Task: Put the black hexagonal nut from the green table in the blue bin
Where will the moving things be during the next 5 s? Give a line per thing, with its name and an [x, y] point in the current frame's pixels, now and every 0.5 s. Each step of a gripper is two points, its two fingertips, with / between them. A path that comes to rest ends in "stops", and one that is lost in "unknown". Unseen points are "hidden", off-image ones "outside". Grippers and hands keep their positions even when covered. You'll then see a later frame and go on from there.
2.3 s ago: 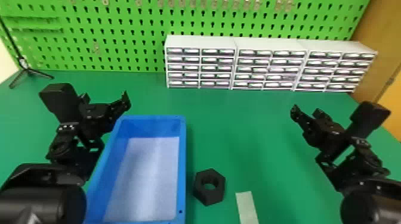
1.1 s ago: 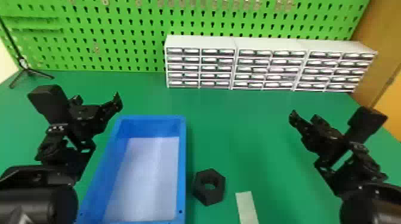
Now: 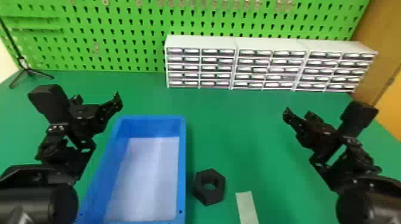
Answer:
robot's right gripper: [286, 108]/[305, 112] [284, 109]/[302, 112] [276, 105]/[295, 108] [269, 108]/[288, 109] [255, 128]/[274, 128] [254, 150]/[274, 148] [248, 159]/[269, 155] [246, 158]/[265, 152] [243, 163]/[262, 156] [239, 164]/[257, 157] [239, 162]/[257, 155]

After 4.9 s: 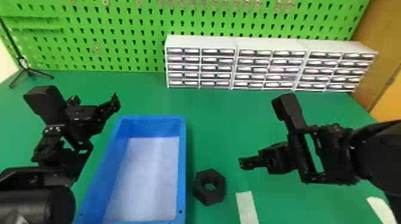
robot's right gripper: [240, 162]/[257, 155] [239, 163]/[256, 155] [238, 163]/[255, 156] [237, 163]/[254, 156] [231, 157]/[248, 150] [225, 159]/[242, 153] [228, 171]/[245, 164] [225, 176]/[241, 168] [222, 183]/[238, 173] [222, 185]/[238, 176] [221, 189]/[237, 179]

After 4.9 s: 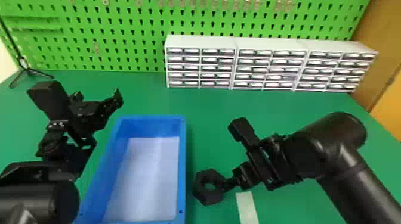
robot's right gripper: [221, 188]/[237, 178] [219, 182]/[235, 173] [217, 177]/[232, 168] [217, 171]/[232, 161] [212, 174]/[226, 163] [210, 171]/[224, 160] [206, 171]/[220, 160] [207, 177]/[220, 165] [210, 182]/[223, 170] [212, 183]/[225, 171] [215, 179]/[220, 174]

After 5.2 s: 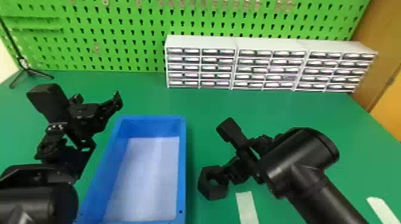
black hexagonal nut: [213, 183] [229, 167] [249, 148] [262, 120] [241, 100] [206, 103] [171, 116] [157, 125] [159, 131] [160, 138] [159, 141]
robot's right gripper: [215, 178]/[219, 173] [221, 169]/[225, 165] [252, 142]/[257, 139] [273, 111]/[279, 109] [250, 93]/[255, 92] [200, 95]/[205, 94] [167, 111]/[173, 108] [154, 119]/[160, 117] [150, 122]/[157, 118] [148, 127]/[167, 116] [157, 124]/[174, 115]

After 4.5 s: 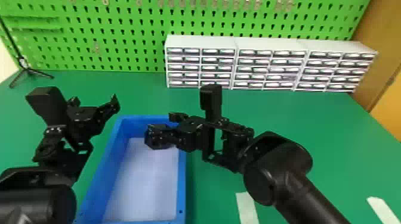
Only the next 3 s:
black hexagonal nut: [160, 138] [159, 141] [159, 156] stops
robot's left gripper: [77, 98]/[113, 95] [76, 98]/[112, 95] [74, 98]/[111, 96] [72, 99]/[109, 96] [68, 99]/[106, 96] [65, 100]/[103, 96] [62, 100]/[100, 96]
robot's right gripper: [148, 127]/[167, 116] [157, 124]/[174, 115] [191, 114]/[207, 109] [221, 108]/[238, 105] [250, 116]/[266, 115] [279, 122]/[297, 122] [296, 121]/[315, 124]

